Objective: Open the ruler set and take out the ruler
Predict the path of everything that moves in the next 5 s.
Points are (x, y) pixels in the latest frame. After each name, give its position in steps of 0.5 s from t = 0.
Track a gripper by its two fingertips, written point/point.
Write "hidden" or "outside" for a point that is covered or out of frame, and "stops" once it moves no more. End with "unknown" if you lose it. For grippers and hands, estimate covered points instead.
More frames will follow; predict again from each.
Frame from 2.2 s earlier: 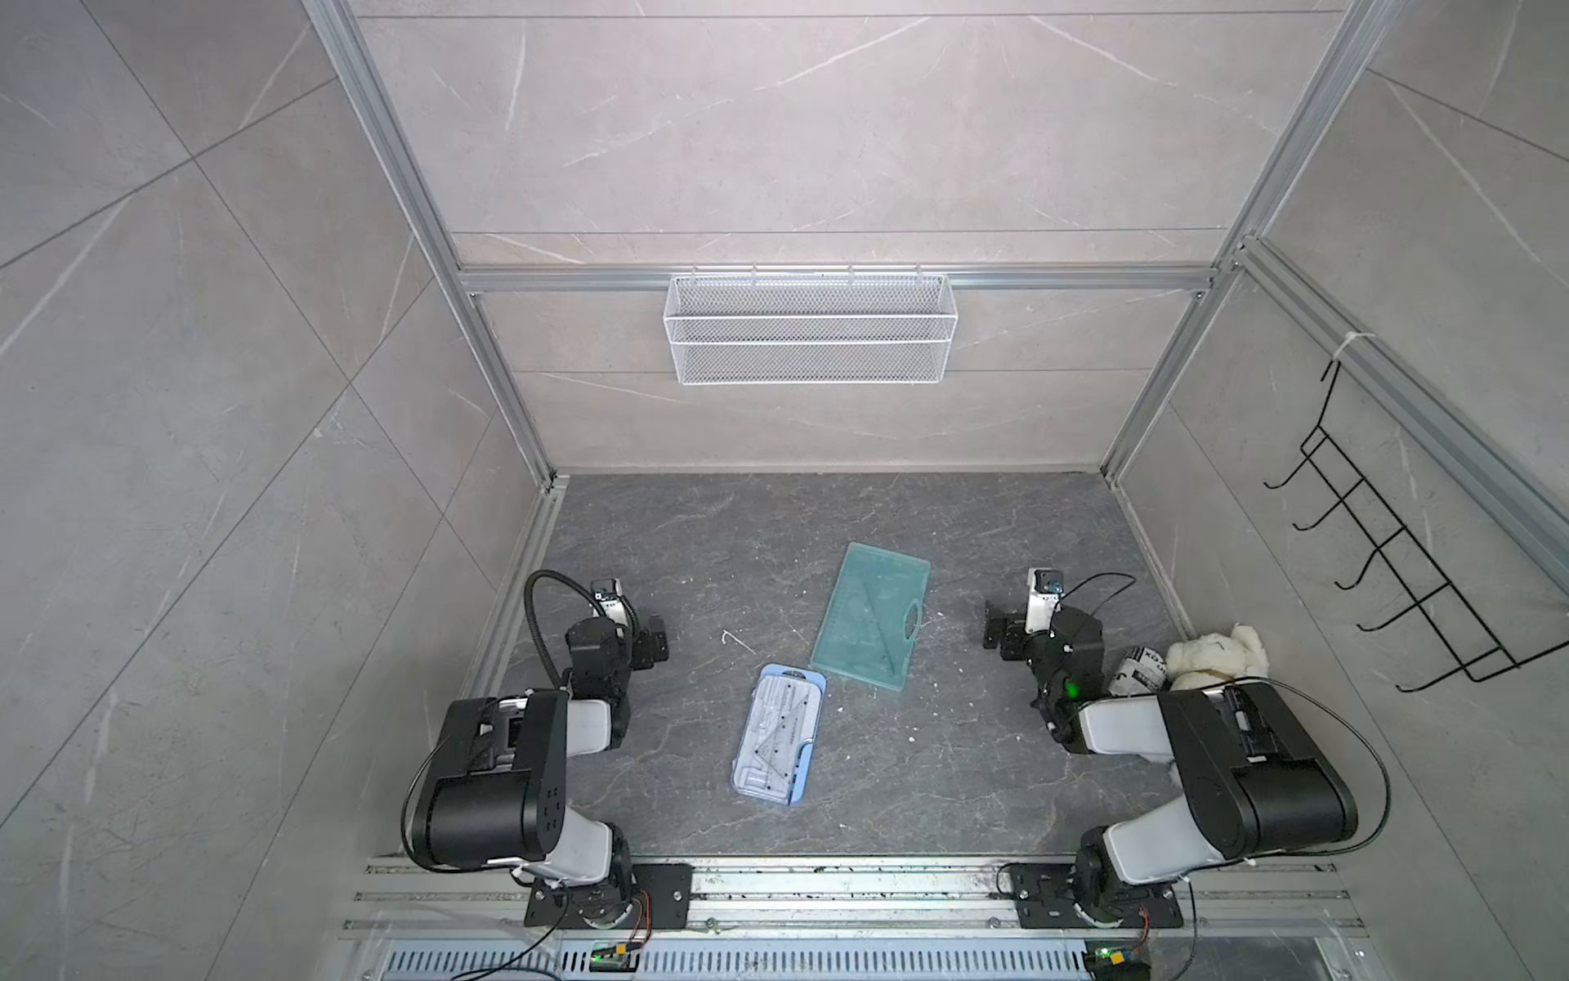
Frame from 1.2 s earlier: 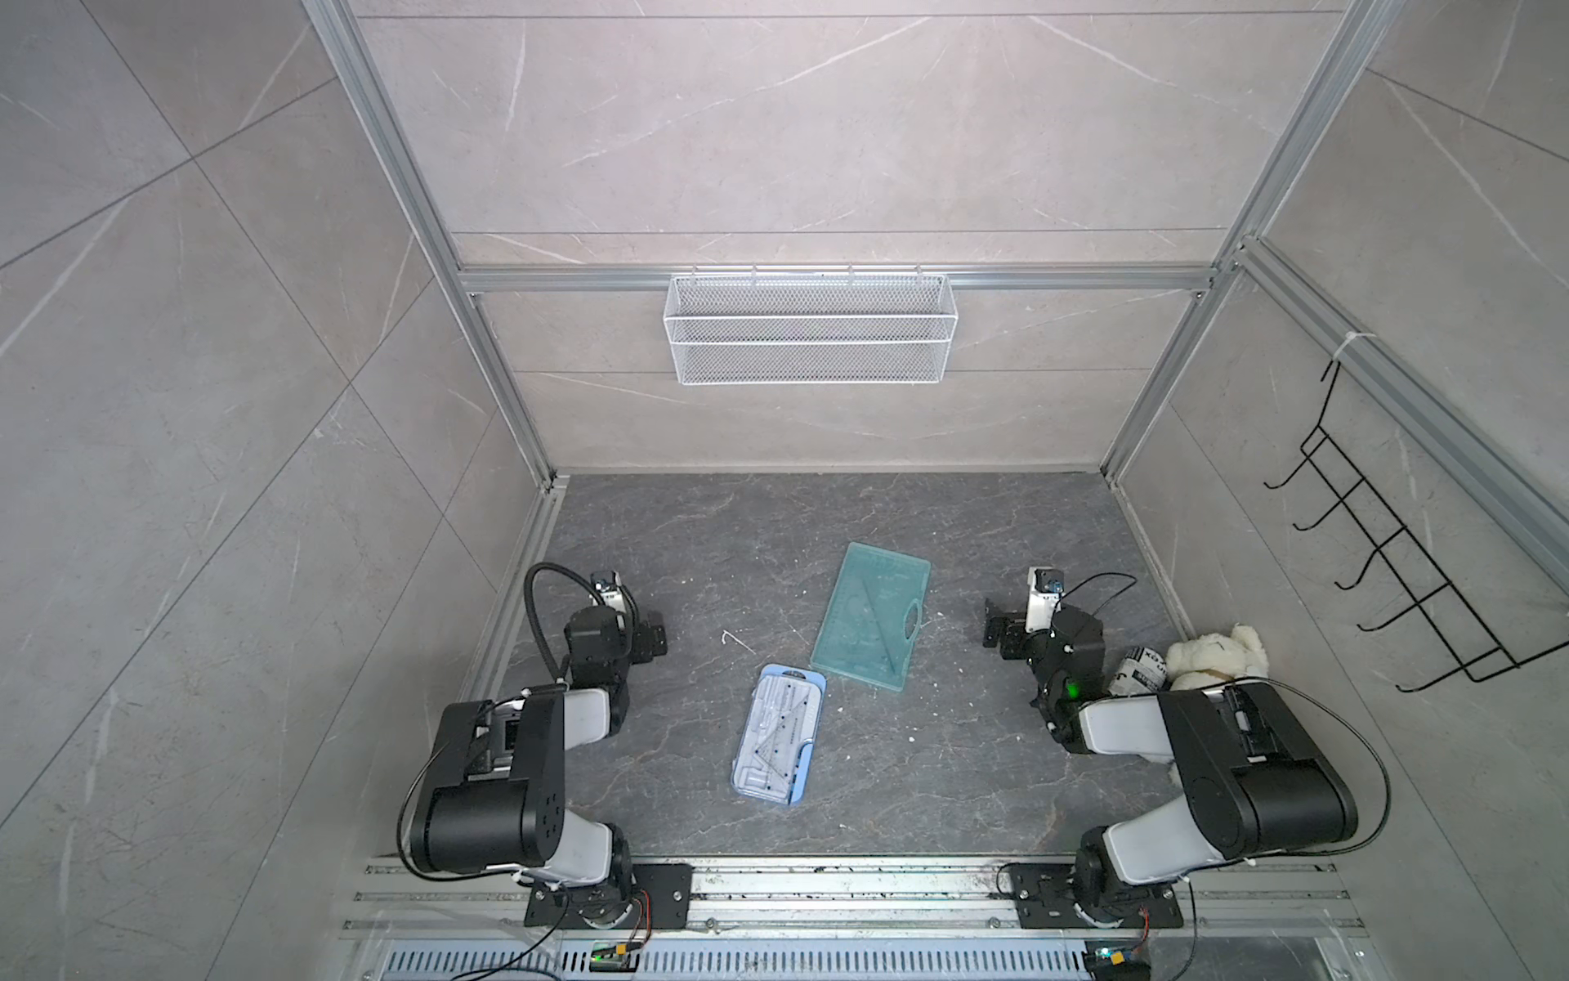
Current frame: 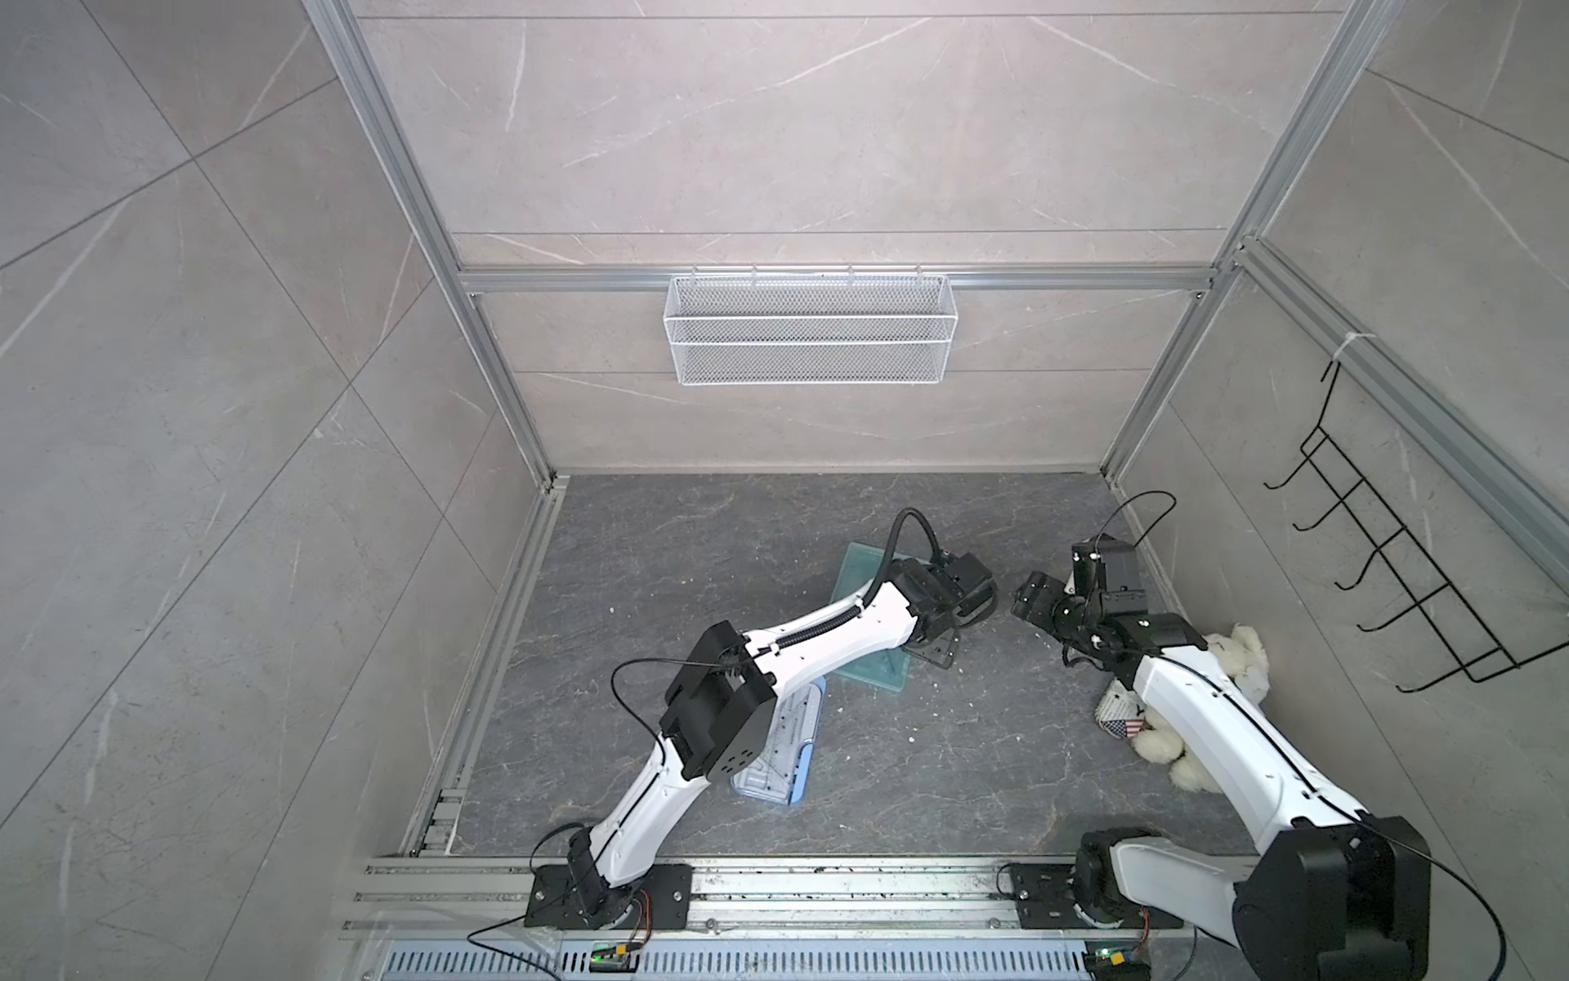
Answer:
left gripper: (944, 660)/(922, 650) (945, 644)/(918, 634) (941, 643)/(914, 630) (933, 635)/(917, 628) (927, 631)/(918, 625) (931, 615)/(921, 608) stops
right gripper: (1015, 613)/(1022, 589) (1024, 619)/(1033, 597) (1027, 620)/(1037, 598) (1029, 622)/(1039, 600) (1022, 619)/(1030, 597) (992, 607)/(989, 585) (977, 600)/(971, 579) (961, 594)/(954, 574) (954, 589)/(947, 571) stops

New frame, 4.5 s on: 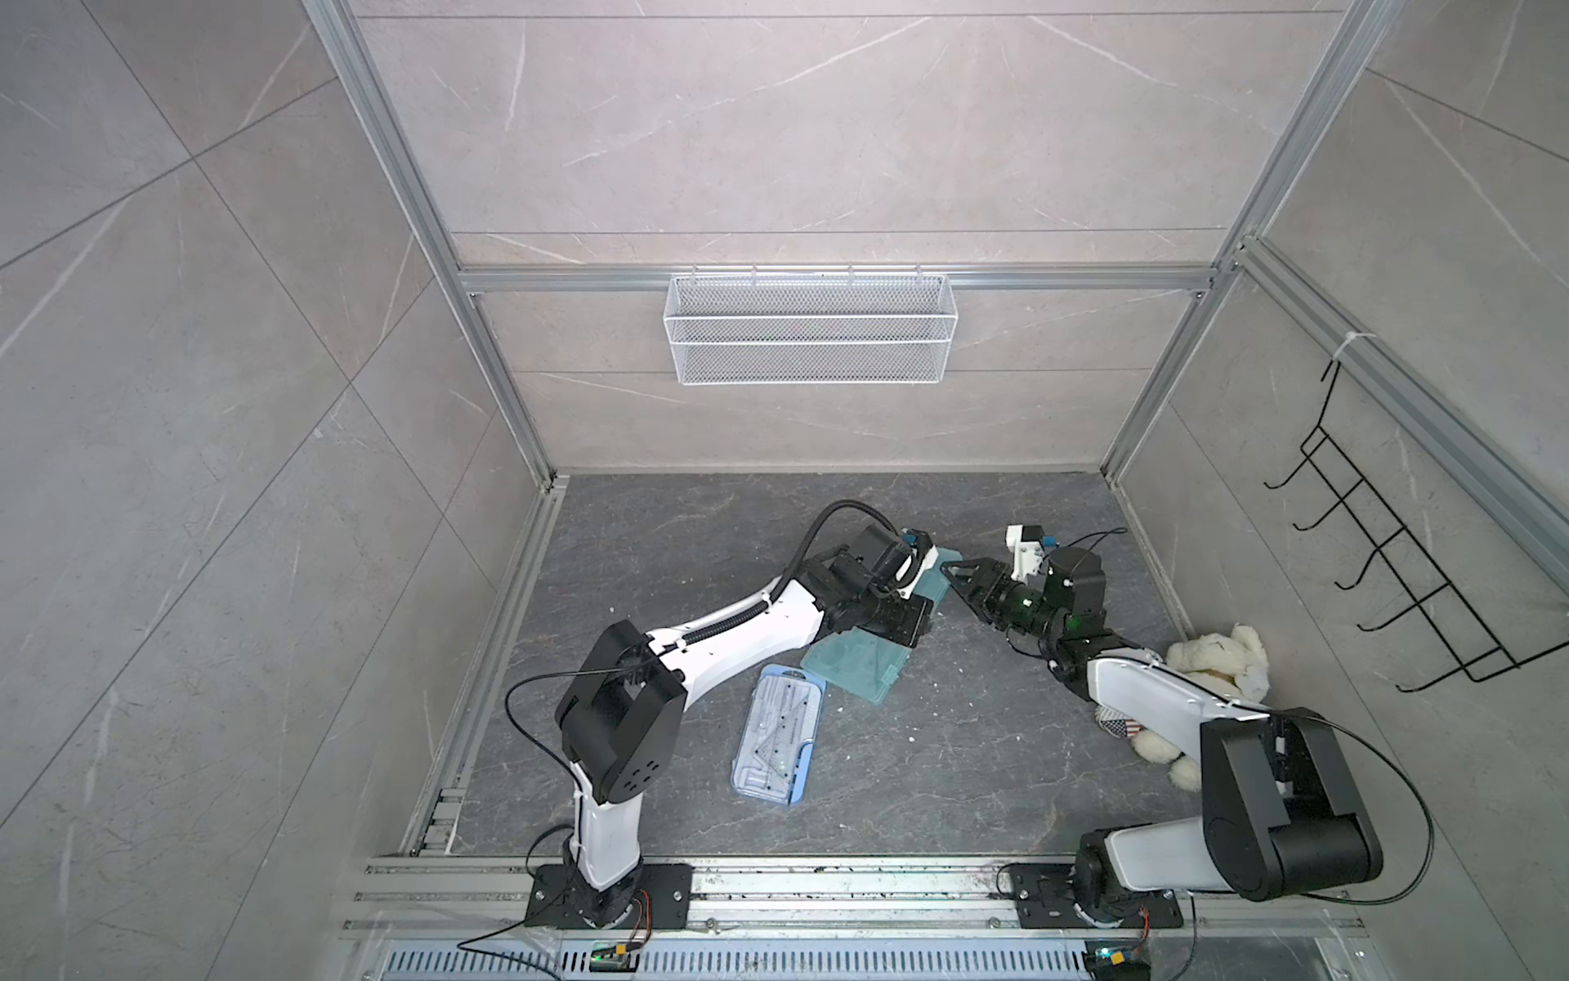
right gripper: (951, 584)/(944, 567) (949, 579)/(944, 567) (946, 574)/(944, 567) (950, 576)/(948, 568) (954, 577)/(952, 570) (959, 579)/(956, 571) (963, 578)/(961, 570) (968, 576)/(966, 569) (961, 596)/(959, 589) (957, 598)/(954, 591) (948, 608)/(946, 599)

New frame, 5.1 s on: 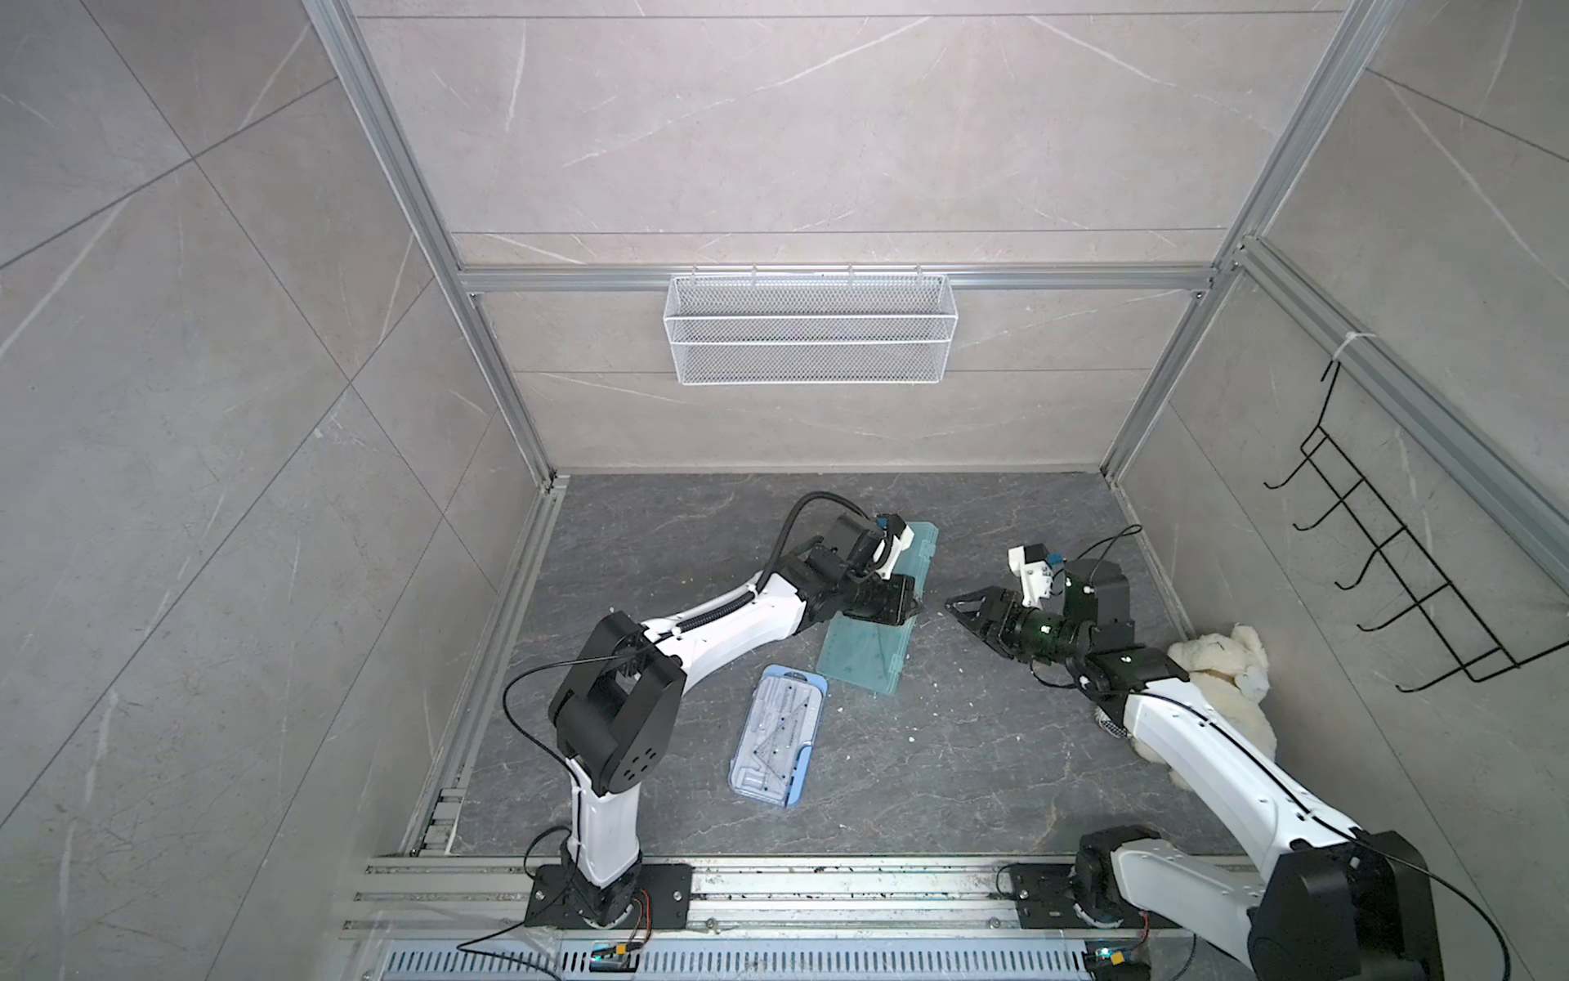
right gripper: (946, 611)/(944, 601) (920, 631)/(917, 621) (899, 647)/(894, 637) (898, 645)/(893, 635) (899, 643)/(897, 635) (897, 645)/(894, 636) (894, 646)/(892, 637) (888, 653)/(886, 644) stops

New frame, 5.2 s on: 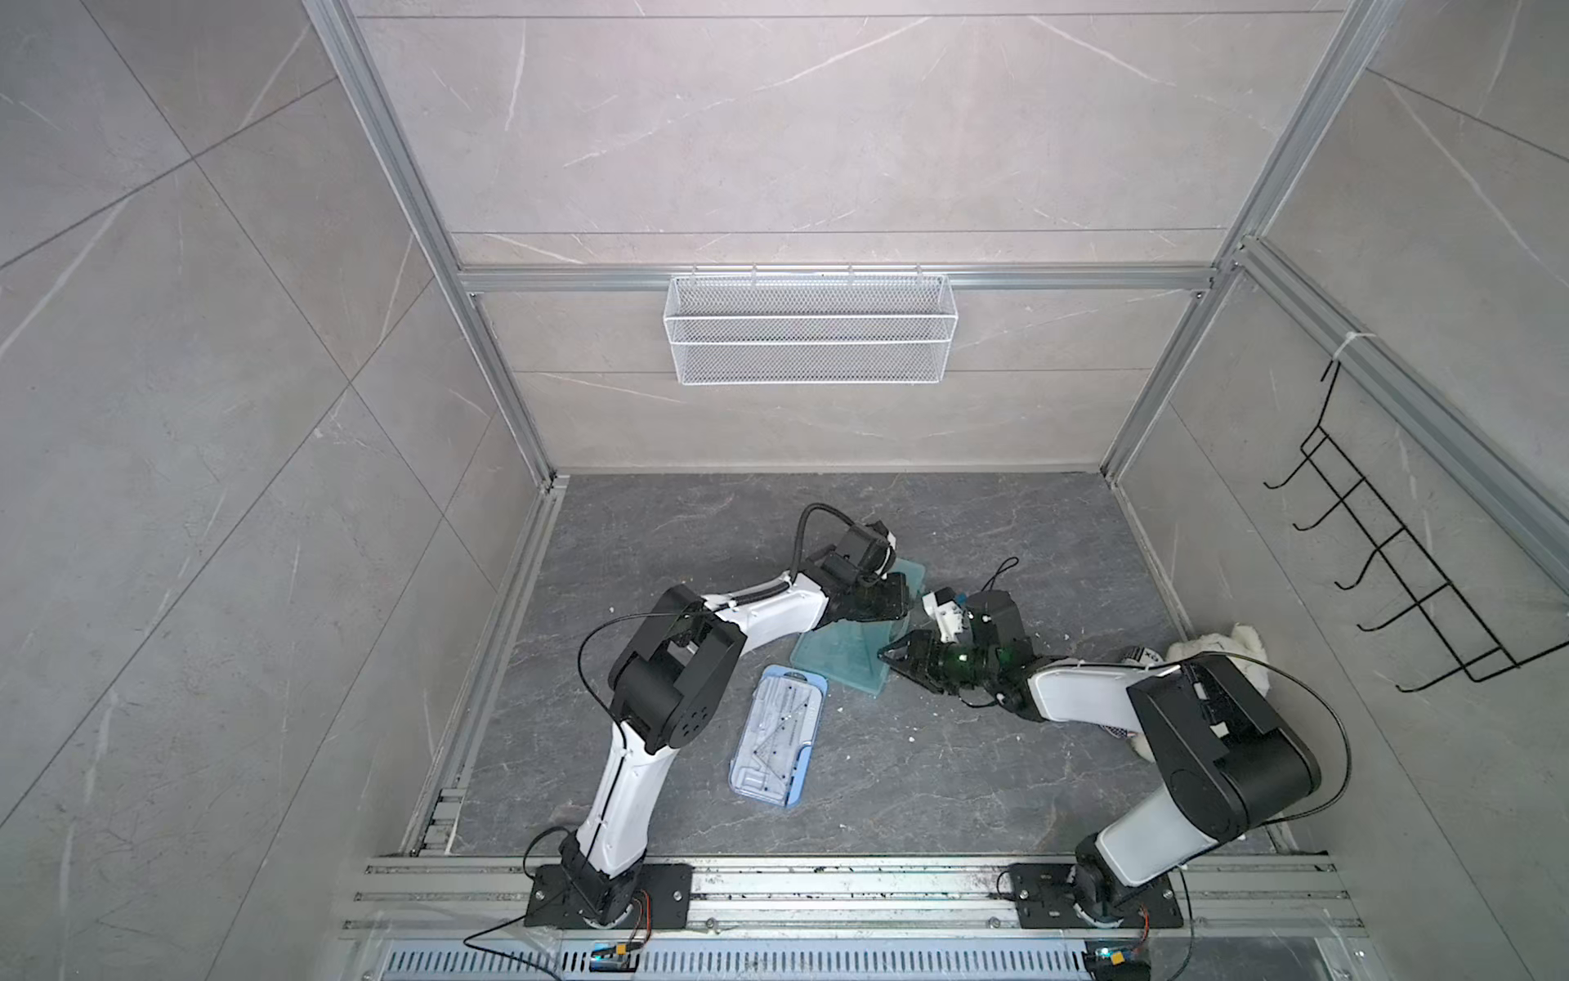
left gripper: (902, 616)/(895, 601) (900, 616)/(892, 598) (863, 596)/(848, 589) (923, 626)/(896, 616) (920, 636)/(893, 627) (912, 633)/(900, 626) (912, 616)/(903, 609) (914, 603)/(907, 596) stops
right gripper: (880, 657)/(878, 650) (878, 655)/(875, 647) (890, 657)/(887, 650) (982, 660)/(979, 643) (984, 664)/(979, 647) (976, 664)/(971, 647) (943, 658)/(938, 643) (918, 662)/(913, 647) (900, 654)/(895, 645) stops

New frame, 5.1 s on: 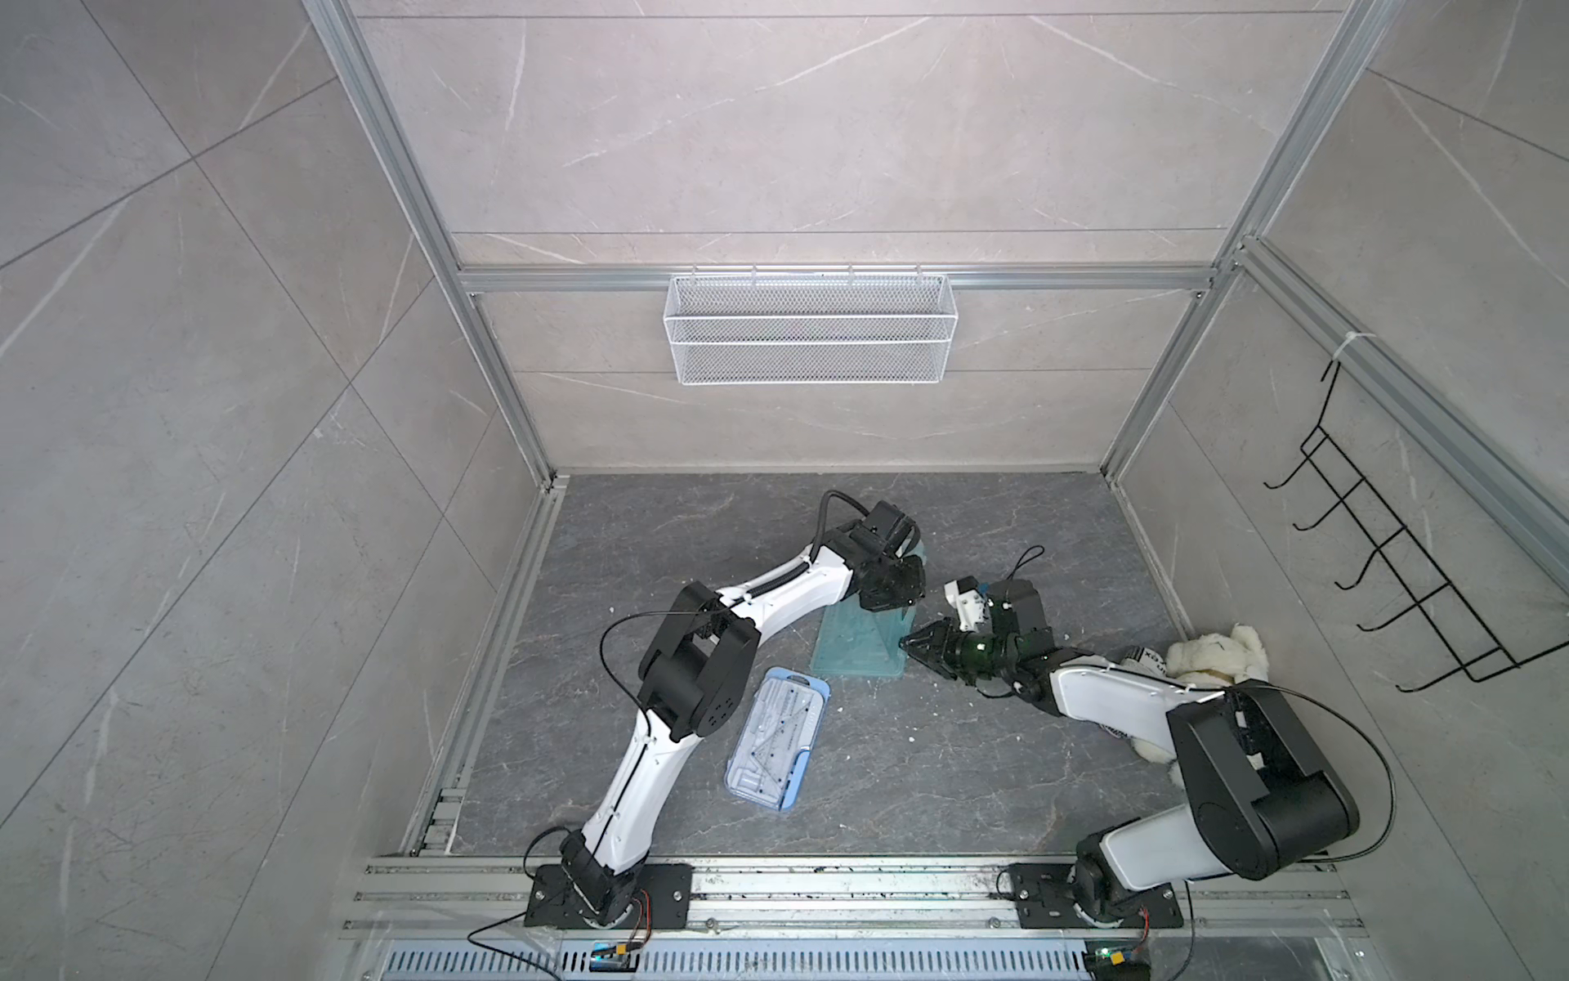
teal translucent ruler case: (868, 608) (865, 611) (865, 614) (865, 618) (865, 618) (865, 618) (865, 618) (864, 614) (861, 606) (851, 604) (835, 605)
left gripper: (914, 603)/(907, 596) (914, 607)/(907, 599) (915, 614)/(907, 607) (918, 624)/(906, 616) (921, 625)/(905, 616) (928, 612)/(909, 602) (870, 603)/(850, 595) (812, 607)/(794, 600) (786, 613)/(770, 606) (762, 619)/(748, 610) (741, 623)/(729, 612)
right gripper: (902, 647)/(900, 640) (916, 646)/(913, 639) (917, 654)/(914, 646) (906, 663)/(904, 654) (899, 660)/(896, 653) (893, 658)/(892, 651) (892, 657)/(892, 650) (873, 637)/(872, 629) (841, 602)/(839, 595) (818, 598)/(816, 590) (801, 614)/(799, 605)

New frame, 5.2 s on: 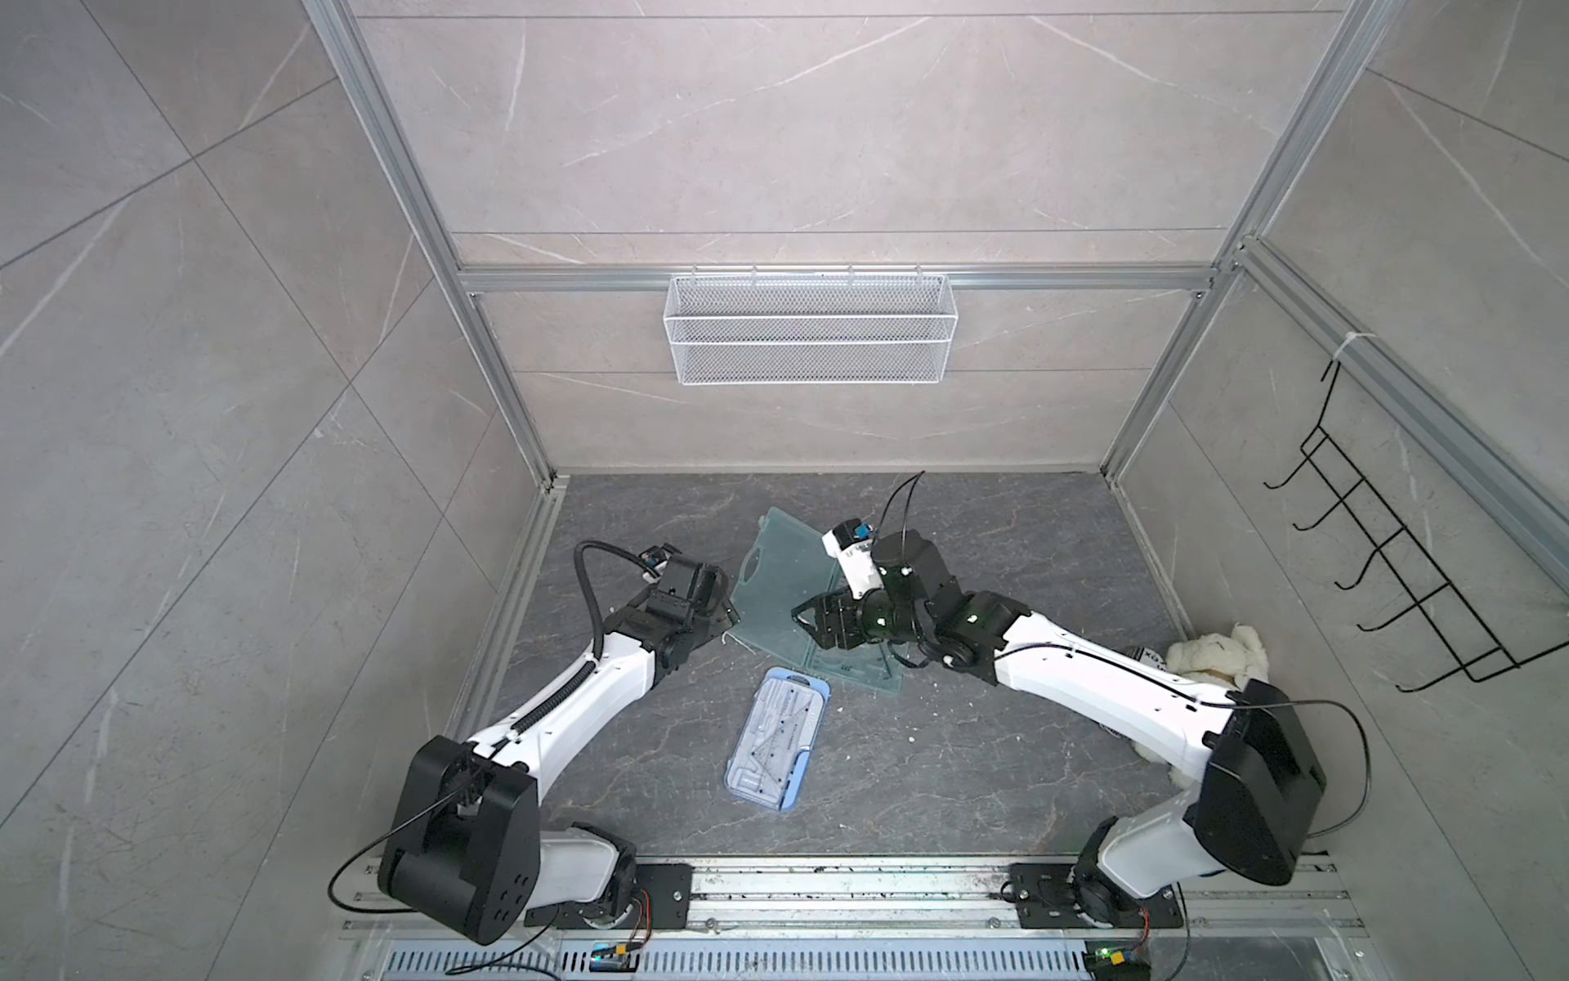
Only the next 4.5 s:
clear plastic ruler: (865, 635) (865, 635) (865, 635) (865, 635) (865, 635) (865, 635) (869, 627) (907, 612) (951, 597) (988, 592)
left gripper: (733, 625)/(721, 613) (775, 634)/(762, 627) (820, 652)/(810, 647) (821, 652)/(811, 647) (821, 652)/(811, 647) (821, 652)/(811, 647) (821, 652)/(811, 647) (854, 646)/(845, 641) (890, 643)/(880, 638) (902, 657)/(892, 652)
right gripper: (794, 620)/(792, 611) (857, 632)/(847, 611) (861, 647)/(851, 625) (861, 645)/(853, 629) (859, 643)/(853, 634) (858, 643)/(853, 635) (862, 635)/(857, 627) (900, 618)/(895, 611) (944, 602)/(939, 595) (981, 595)/(976, 588)

